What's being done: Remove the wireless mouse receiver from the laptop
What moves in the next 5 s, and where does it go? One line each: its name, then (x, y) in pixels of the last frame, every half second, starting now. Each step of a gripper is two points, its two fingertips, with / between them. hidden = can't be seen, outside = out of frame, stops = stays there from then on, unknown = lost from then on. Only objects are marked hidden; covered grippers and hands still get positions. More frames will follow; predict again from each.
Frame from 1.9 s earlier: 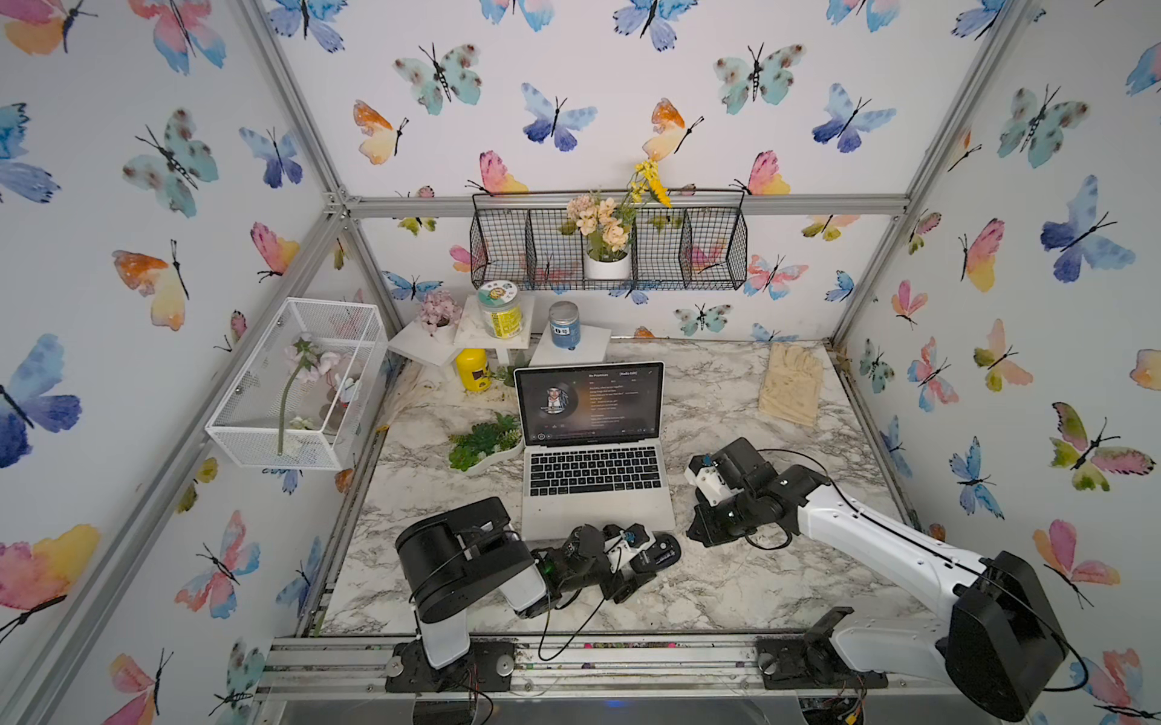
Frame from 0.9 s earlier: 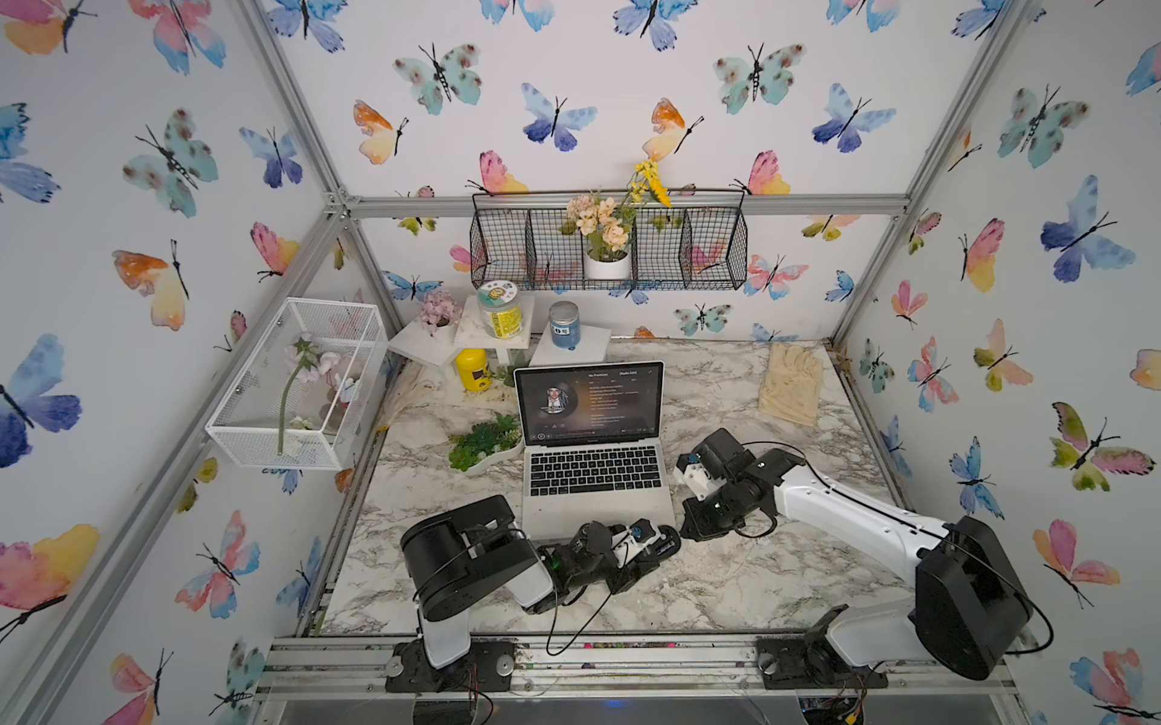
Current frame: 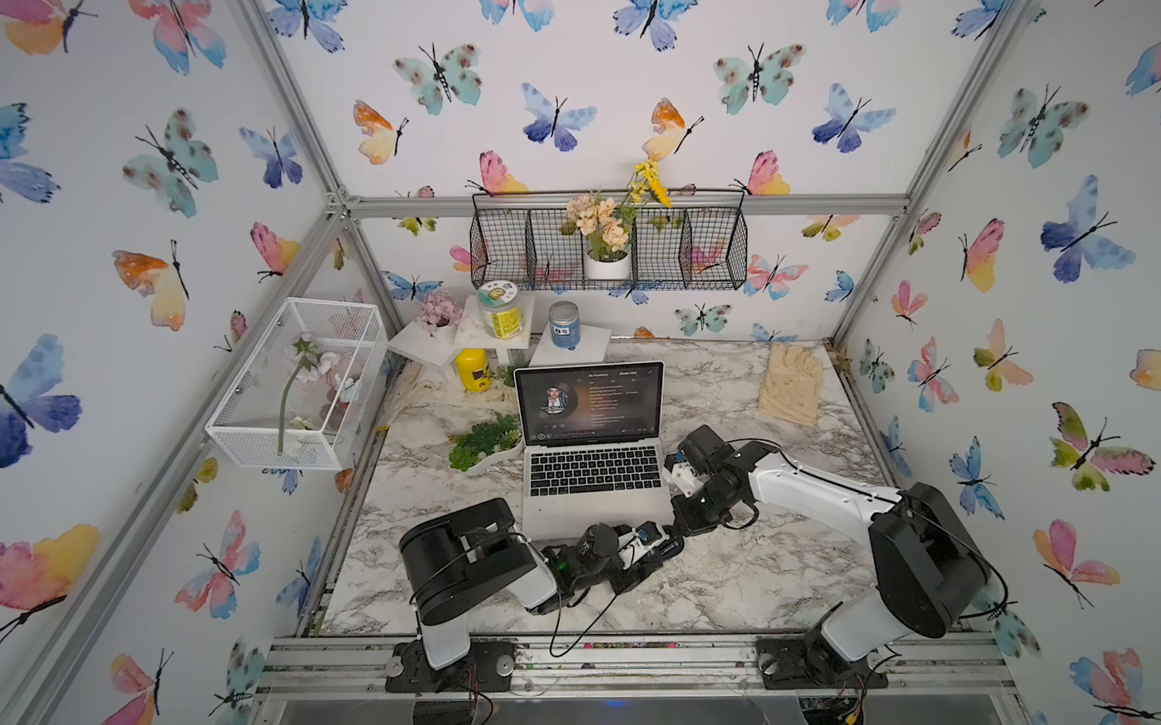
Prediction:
right gripper: (673, 529)/(678, 535) (669, 529)/(674, 535) (663, 527)/(669, 533) (663, 527)/(668, 533) (665, 527)/(670, 533) (665, 527)/(671, 532) (664, 526)/(670, 532) (681, 518)/(687, 522) (683, 506)/(688, 510) (677, 506)/(682, 509) (683, 499)/(689, 503)

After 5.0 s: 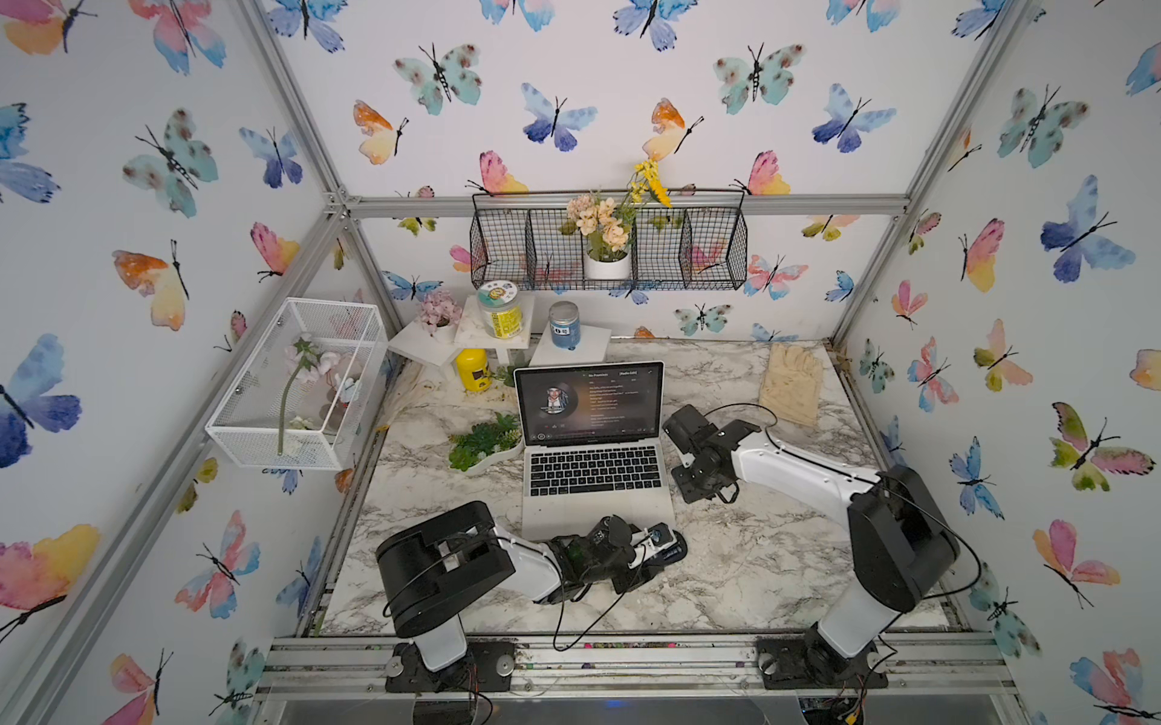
black wireless mouse: (666, 549) (646, 551) (638, 530) (638, 527) (637, 531) (635, 534) (633, 535) (635, 537) (637, 540) stops
left gripper: (651, 540)/(668, 564) (633, 539)/(648, 565) (630, 518)/(644, 543) (629, 515)/(644, 542) (628, 518)/(640, 546) (622, 522)/(634, 551) (620, 524)/(631, 553) (621, 526)/(633, 555) (622, 528)/(635, 558) stops
right gripper: (684, 498)/(689, 502) (678, 488)/(683, 493) (654, 504)/(657, 509) (654, 512)/(656, 517) (653, 515)/(655, 520) (650, 517)/(652, 523) (649, 518)/(651, 523) (647, 512)/(649, 519) (644, 521)/(648, 526) (647, 528)/(650, 535) (643, 538)/(646, 545)

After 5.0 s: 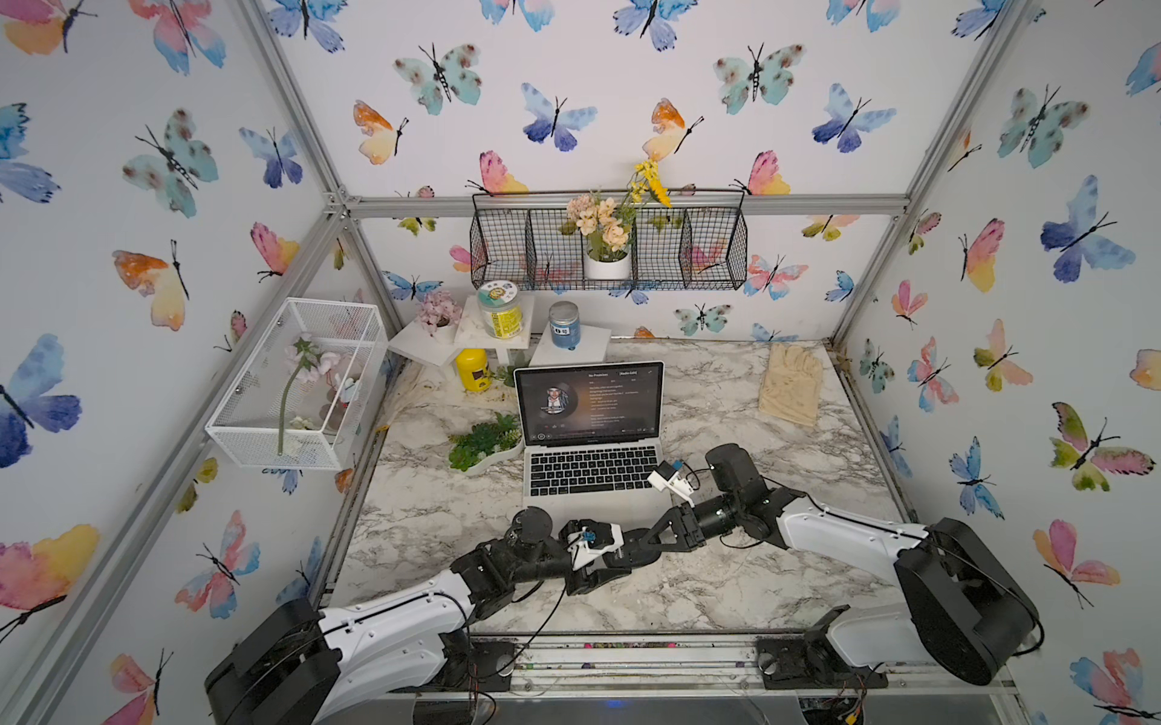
black wireless mouse: (637, 547) (631, 553) (633, 553) (636, 546) (659, 503) (681, 496) (677, 495) (713, 488) stops
left gripper: (622, 535)/(633, 565) (617, 540)/(628, 571) (619, 540)/(629, 571) (615, 536)/(629, 567) (590, 510)/(625, 535) (565, 498)/(601, 510) (533, 480)/(553, 477) (493, 449)/(510, 451) (458, 451)/(476, 450) (463, 458)/(485, 454) (471, 455)/(492, 449)
right gripper: (642, 538)/(646, 546) (629, 546)/(635, 553) (611, 553)/(619, 564) (613, 545)/(622, 558) (643, 493)/(661, 517) (670, 489)/(690, 509) (664, 486)/(686, 509) (744, 429)/(744, 451) (747, 448)/(744, 474) (753, 440)/(750, 469) (755, 438)/(751, 468)

